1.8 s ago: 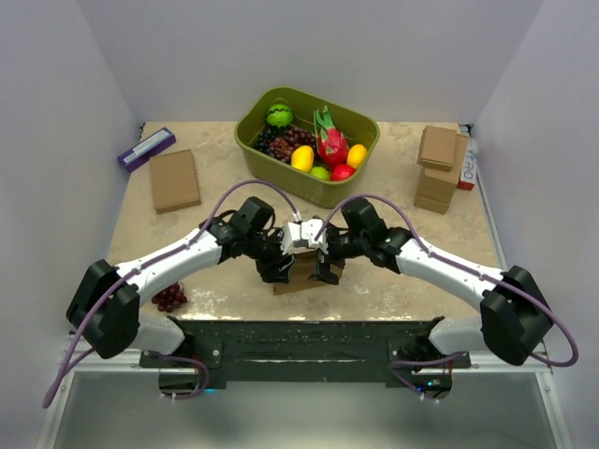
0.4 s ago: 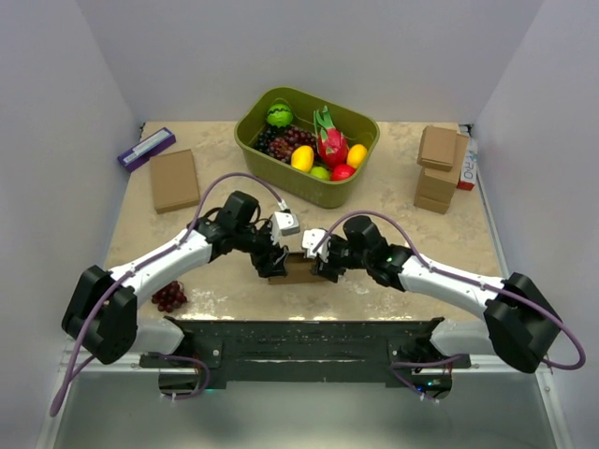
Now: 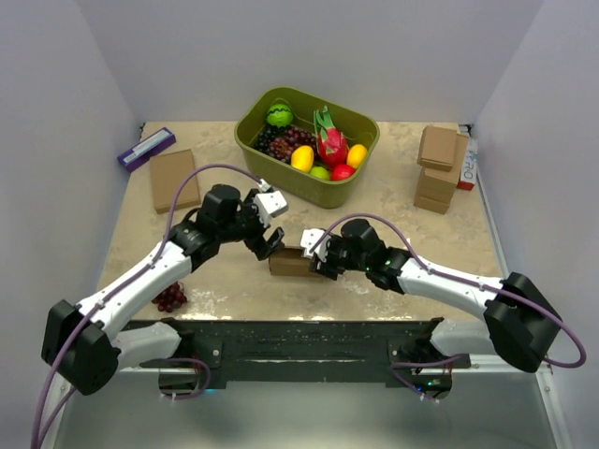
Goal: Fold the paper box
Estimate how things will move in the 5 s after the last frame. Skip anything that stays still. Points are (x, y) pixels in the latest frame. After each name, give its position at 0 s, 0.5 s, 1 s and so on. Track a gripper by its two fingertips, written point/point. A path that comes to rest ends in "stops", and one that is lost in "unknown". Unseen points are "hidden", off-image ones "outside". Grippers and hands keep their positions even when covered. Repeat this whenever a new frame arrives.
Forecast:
brown cardboard box: (301, 263) (302, 260) (302, 258) (303, 256) (303, 254) (303, 252) (304, 251) (304, 251) (306, 253) (310, 260) (303, 257)
robot's left gripper: (269, 219)/(284, 244) (254, 231)/(272, 253) (258, 244)/(263, 249) (261, 240)/(268, 248) (271, 245)/(272, 245) (275, 241)/(276, 241) (275, 242)/(276, 242) (277, 242)/(278, 243) (277, 244)/(278, 245) (278, 247)/(278, 247) (269, 243)/(269, 243)
robot's right gripper: (313, 265)/(317, 247) (314, 263)/(318, 245) (315, 262)/(319, 244) (315, 261)/(320, 244) (316, 260)/(321, 243) (316, 258)/(321, 241) (316, 258)/(322, 241) (317, 257)/(323, 240) (315, 261)/(325, 236) (309, 249)/(329, 224) (327, 239)/(353, 225)

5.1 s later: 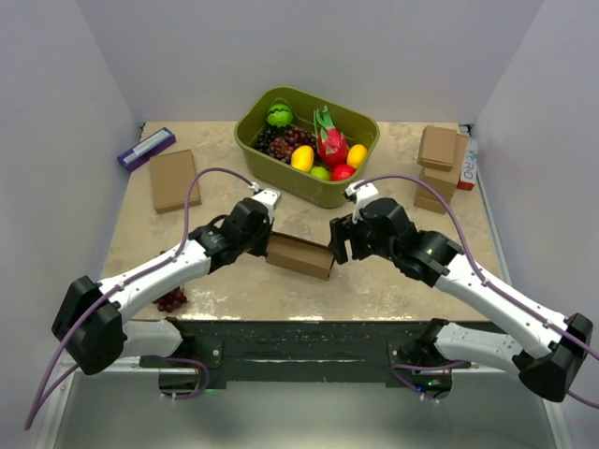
robot's right gripper: (329, 247)/(353, 235) (331, 267)/(348, 261) (336, 261)/(339, 260) (329, 259)/(331, 258) (335, 259)/(351, 254) (338, 261)/(338, 261) (336, 254)/(336, 254) (335, 252)/(335, 252) (336, 249)/(336, 249) (339, 245)/(339, 245) (338, 243)/(338, 243)

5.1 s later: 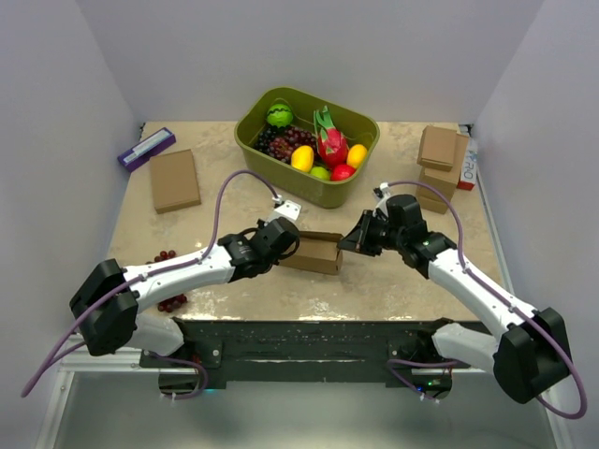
brown cardboard box: (311, 253) (313, 254) (314, 254) (317, 256) (317, 256) (316, 256) (316, 257) (319, 260) stops
robot's left gripper: (268, 244)/(268, 244) (273, 244)/(273, 244) (274, 244)/(274, 244) (275, 244)/(276, 244) (278, 245)/(278, 245) (276, 245)/(276, 245) (276, 245)/(277, 245) (268, 244)/(283, 252) (263, 245)/(290, 259) (270, 245)/(297, 260) (271, 232)/(297, 239)
robot's right gripper: (340, 244)/(340, 244) (346, 250)/(346, 250) (344, 247)/(344, 247) (348, 250)/(348, 250) (350, 254)/(350, 254) (346, 256)/(346, 256) (342, 248)/(365, 251) (337, 233)/(359, 240) (342, 239)/(364, 248) (340, 241)/(361, 251) (341, 244)/(361, 254)

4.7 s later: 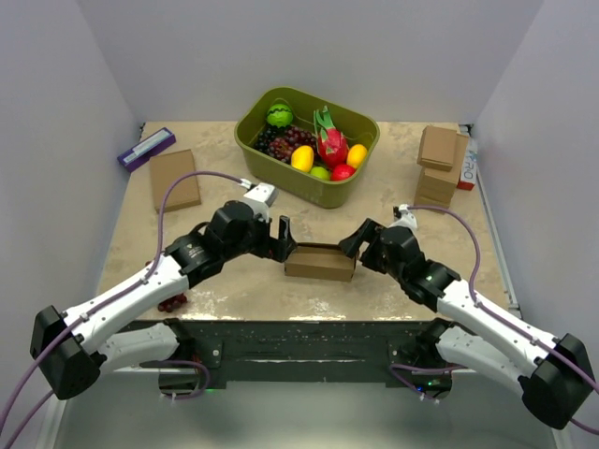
robot's left gripper: (268, 234)/(296, 245) (271, 232)/(297, 238) (271, 226)/(296, 230) (270, 234)/(293, 238) (272, 240)/(292, 244) (274, 249)/(288, 252) (269, 249)/(289, 253) (276, 263)/(288, 263) (283, 266)/(289, 267) stops
robot's right gripper: (341, 243)/(362, 253) (341, 244)/(361, 254) (342, 245)/(363, 256) (341, 242)/(362, 255) (342, 245)/(361, 256) (349, 253)/(356, 257) (349, 253)/(355, 257) (350, 253)/(355, 257) (359, 253)/(369, 258) (359, 257)/(366, 259) (356, 260)/(359, 260)

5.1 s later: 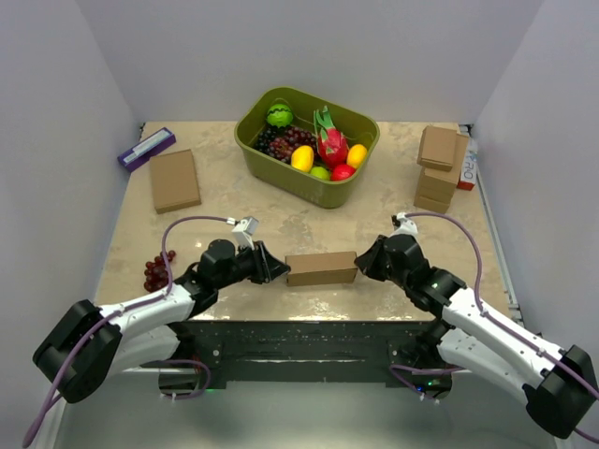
brown cardboard box: (321, 268) (323, 267) (325, 266) (328, 265) (327, 265) (326, 265) (325, 265) (323, 265) (321, 270) (323, 286) (326, 295)
robot's left gripper: (284, 267)/(289, 267) (284, 266)/(288, 266) (283, 262)/(291, 263) (276, 255)/(296, 259) (284, 259)/(301, 263) (285, 281)/(295, 287) (281, 268)/(298, 275) (287, 264)/(298, 268) (282, 291)/(290, 295) (274, 287)/(288, 294) (264, 269)/(285, 274)
robot's right gripper: (357, 260)/(357, 261) (356, 261)/(356, 261) (348, 254)/(359, 257) (347, 255)/(366, 258) (353, 257)/(366, 259) (355, 269)/(363, 271) (351, 271)/(370, 275) (348, 259)/(361, 262) (352, 272)/(358, 273) (355, 284)/(368, 287) (351, 279)/(375, 283)

